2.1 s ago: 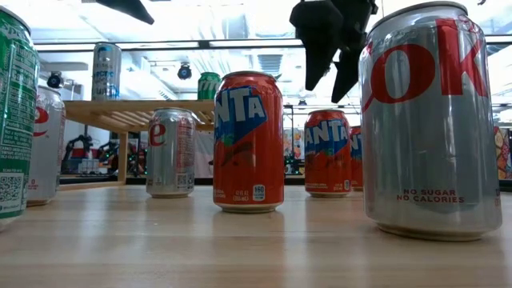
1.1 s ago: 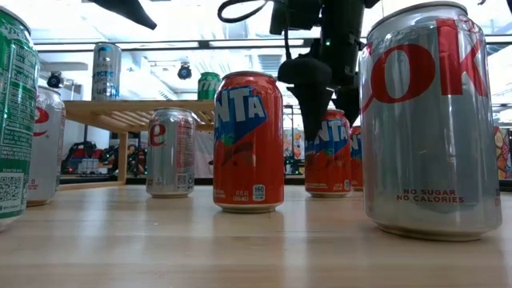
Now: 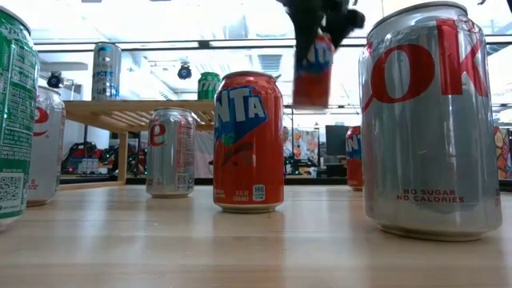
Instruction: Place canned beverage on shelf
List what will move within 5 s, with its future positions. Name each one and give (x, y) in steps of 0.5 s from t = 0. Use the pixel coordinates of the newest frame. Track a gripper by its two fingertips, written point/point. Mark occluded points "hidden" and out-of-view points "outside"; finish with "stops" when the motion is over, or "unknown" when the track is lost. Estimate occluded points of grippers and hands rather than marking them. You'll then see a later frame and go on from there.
orange Fanta can: (314, 70) (271, 30) (247, 26) (229, 20) (228, 19) (233, 24) (233, 24) (233, 24) (235, 24) (238, 24) (227, 24)
robot's left gripper: outside outside outside outside/(177, 1) (189, 20)/(199, 26) (206, 26)/(217, 31) (210, 26)/(221, 30) (216, 33)/(230, 41) (222, 35)/(238, 46) (230, 34)/(243, 42) (219, 36)/(232, 41)
robot's right gripper: (300, 56)/(317, 61) (264, 16)/(280, 28) (240, 15)/(253, 24) (227, 6)/(239, 14) (226, 5)/(238, 13) (231, 9)/(243, 17) (230, 9)/(243, 17) (231, 9)/(243, 18) (229, 7)/(243, 18) (225, 2)/(241, 16) outside

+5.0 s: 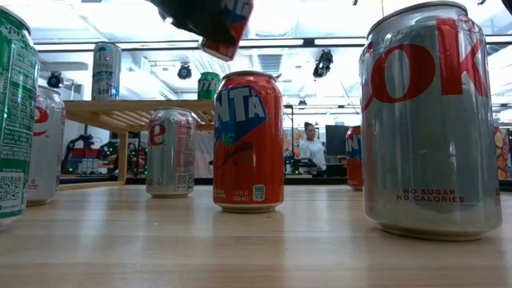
orange Fanta can: (227, 24) (176, 30) (161, 46) (159, 60) (155, 66) (152, 69) stops
robot's left gripper: (219, 36)/(232, 41) (171, 46)/(186, 44) (157, 61)/(172, 59) (156, 75)/(172, 73) (151, 81)/(168, 80) (147, 83)/(165, 82) (145, 88)/(164, 86) (143, 88)/(166, 87) (146, 79)/(169, 78) (149, 60)/(172, 59) (151, 32)/(172, 33)

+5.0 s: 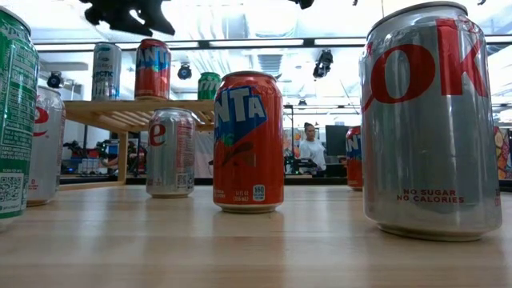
orange Fanta can: (153, 71) (153, 71) (153, 71) (153, 71) (153, 71) (153, 72) (156, 74) (156, 74) (157, 75) (160, 78) (161, 79)
robot's left gripper: (151, 32)/(172, 33) (154, 13)/(165, 11) (136, 43)/(136, 42) (137, 60)/(137, 60) (141, 62)/(141, 62) (144, 69)/(144, 69) (144, 73)/(144, 73) (149, 79)/(149, 79) (149, 75)/(149, 75) (153, 77)/(153, 77) (153, 81)/(153, 81)
robot's right gripper: outside outside outside/(255, 7) outside/(255, 10) outside/(256, 12) stops

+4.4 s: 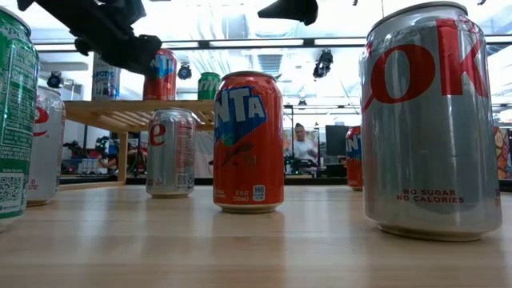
orange Fanta can: (160, 78) (161, 79) (162, 80) (164, 81) stops
robot's left gripper: (153, 75)/(153, 75) (153, 81)/(153, 81) (164, 85)/(164, 85) (166, 74)/(166, 74) (165, 76)/(165, 76) (164, 77)/(164, 77) (165, 76)/(165, 76) (187, 61)/(187, 61) (185, 72)/(185, 72) (183, 80)/(183, 80) (179, 79)/(179, 79)

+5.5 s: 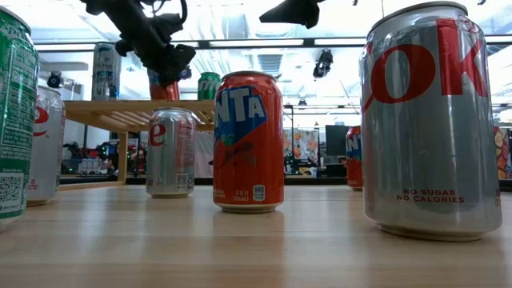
robot's left gripper: (177, 79)/(177, 79) (185, 85)/(185, 85) (188, 102)/(188, 102) (183, 96)/(183, 96) (177, 100)/(177, 100) (174, 94)/(174, 94) (176, 87)/(176, 87) (180, 85)/(180, 85) (174, 83)/(174, 83) (175, 80)/(175, 80) (143, 71)/(143, 71)

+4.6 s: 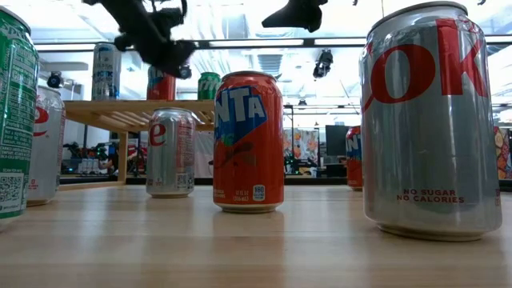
robot's left gripper: (177, 75)/(177, 75) (137, 75)/(137, 75) (149, 77)/(149, 77) (150, 75)/(150, 75) (158, 77)/(158, 77) (157, 88)/(157, 88) (164, 96)/(164, 96) (177, 84)/(177, 84) (173, 85)/(173, 85) (171, 87)/(171, 87) (179, 91)/(179, 91)
robot's right gripper: outside/(261, 25) (255, 2)/(263, 28) (256, 4)/(263, 29) (262, 23)/(268, 45) (263, 27)/(269, 49) stops

